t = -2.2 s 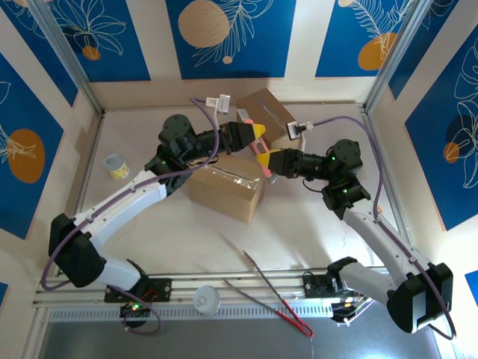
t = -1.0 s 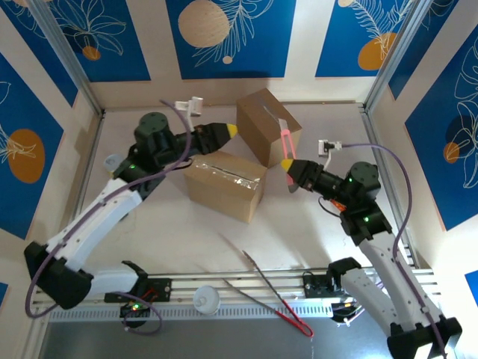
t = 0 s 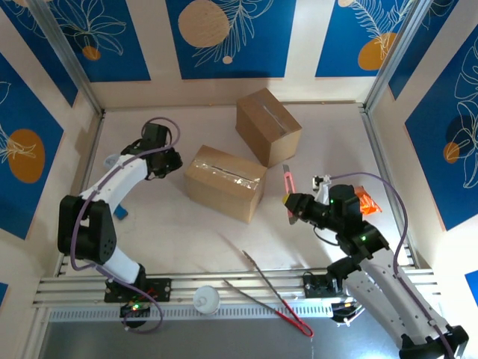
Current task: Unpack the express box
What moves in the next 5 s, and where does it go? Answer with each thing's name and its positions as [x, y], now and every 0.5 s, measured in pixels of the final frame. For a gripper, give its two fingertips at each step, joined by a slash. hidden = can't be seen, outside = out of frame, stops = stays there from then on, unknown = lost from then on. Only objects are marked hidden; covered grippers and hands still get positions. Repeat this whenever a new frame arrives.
pink utility knife: [290, 194] [289, 201] [288, 208] [288, 212] [288, 212] [288, 212] [287, 211] [285, 210] stops
robot's left gripper: [174, 166]/[178, 164] [180, 182]/[184, 181] [169, 185]/[180, 180] [171, 157]/[195, 150] [182, 159]/[208, 156] [183, 157]/[209, 153] [185, 161]/[210, 157] [185, 166]/[209, 159] stops
robot's right gripper: [284, 199]/[286, 200] [283, 203]/[285, 204] [282, 210]/[284, 211] [282, 217]/[284, 218] [282, 216]/[285, 217] [282, 215]/[284, 217] [282, 215]/[284, 217] [279, 214]/[281, 216] [272, 215]/[274, 217] [275, 214]/[277, 216] [277, 216]/[279, 217]

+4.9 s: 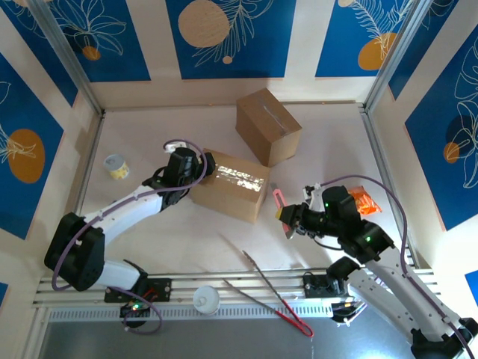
pink utility knife: [282, 211] [279, 213] [279, 207] [278, 206] [278, 206] [278, 206] [277, 207] [277, 208] [276, 210] [274, 212] [273, 214]
robot's right gripper: [277, 215]/[279, 217] [274, 217]/[276, 219] [274, 210]/[276, 212] [272, 209]/[274, 210] [272, 210]/[274, 212] [272, 210]/[274, 212] [272, 211]/[274, 213] [271, 212]/[273, 214] [270, 214]/[272, 216] [268, 216]/[269, 218] [267, 219]/[269, 221]

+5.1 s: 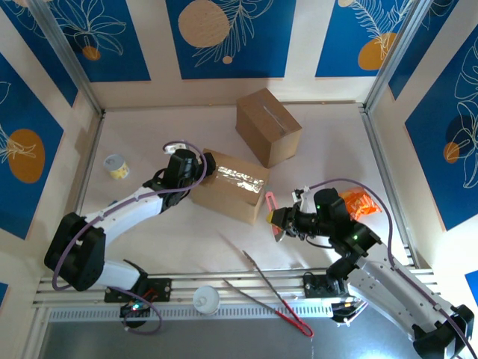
pink utility knife: [273, 214] [271, 218] [270, 221] [274, 225] [287, 218] [286, 206] [263, 199] [243, 171] [223, 142] [225, 150] [232, 181]
cardboard box with shiny tape: [229, 185] [229, 185] [229, 185] [230, 185] [231, 186] [230, 190] [224, 196] [209, 199] [210, 195] [213, 199] [212, 199]
robot's left gripper: [186, 171]/[209, 163] [186, 171]/[209, 163] [186, 171]/[209, 163] [186, 171]/[209, 163] [186, 162]/[212, 157] [188, 129]/[207, 129] [173, 161]/[193, 161] [139, 182]/[161, 180] [156, 192]/[177, 190] [146, 194]/[169, 190] [146, 153]/[168, 148]
robot's right gripper: [267, 220]/[269, 221] [266, 221]/[267, 223] [264, 227]/[266, 228] [264, 231]/[265, 233] [287, 224]/[290, 226] [287, 206]/[291, 207] [269, 206]/[274, 207] [250, 176]/[254, 175] [220, 144]/[224, 144] [228, 138]/[232, 137] [265, 200]/[269, 199]

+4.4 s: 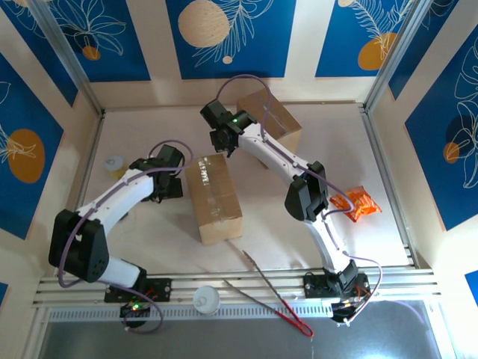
pink utility knife: [224, 144] [230, 174] [237, 205] [243, 218] [249, 203] [256, 188] [259, 179] [276, 182] [282, 196] [275, 202] [273, 204]
cardboard box with shiny tape: [214, 199] [212, 199] [211, 199] [211, 197] [212, 193] [213, 189] stops
robot's left gripper: [150, 195]/[173, 192] [141, 159]/[163, 153] [157, 161]/[178, 156] [159, 170]/[179, 164] [155, 180]/[175, 173] [147, 189]/[171, 183] [137, 182]/[164, 177] [124, 178]/[153, 173] [162, 166]/[188, 161] [169, 167]/[195, 164] [177, 167]/[200, 164]
robot's right gripper: [225, 142]/[228, 141] [260, 177]/[265, 176] [255, 227]/[259, 227] [257, 211]/[262, 211] [261, 189]/[265, 189] [261, 187]/[265, 187] [260, 183]/[264, 183] [274, 182]/[278, 182] [282, 204]/[286, 204] [270, 209]/[273, 209] [268, 210]/[271, 211]

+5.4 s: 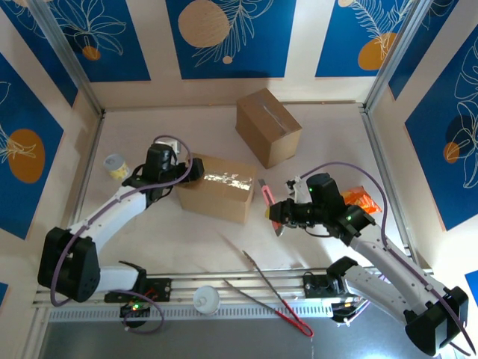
pink utility knife: [271, 208] [272, 210] [269, 206] [267, 200] [267, 198] [266, 196] [265, 196] [264, 198] [267, 194] [264, 197] [264, 197]
robot's right gripper: [266, 214]/[269, 215] [268, 217]/[270, 218] [264, 210]/[266, 212] [263, 206]/[265, 207] [262, 203]/[264, 205] stops

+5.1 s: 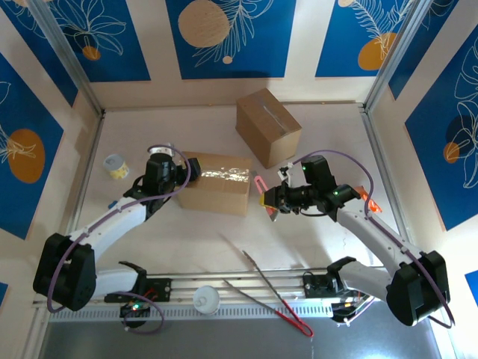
pink utility knife: [264, 197] [264, 197] [264, 196] [263, 195] [262, 196] [260, 200] [259, 204] [258, 207] [256, 210] stops
robot's right gripper: [260, 202]/[262, 204] [259, 203]/[261, 204] [259, 201]/[261, 203] [259, 201]/[261, 203] [257, 202]/[259, 204] [255, 208]/[258, 209] [253, 212]/[255, 213] [251, 216]/[254, 217] [250, 218]/[252, 219] stops

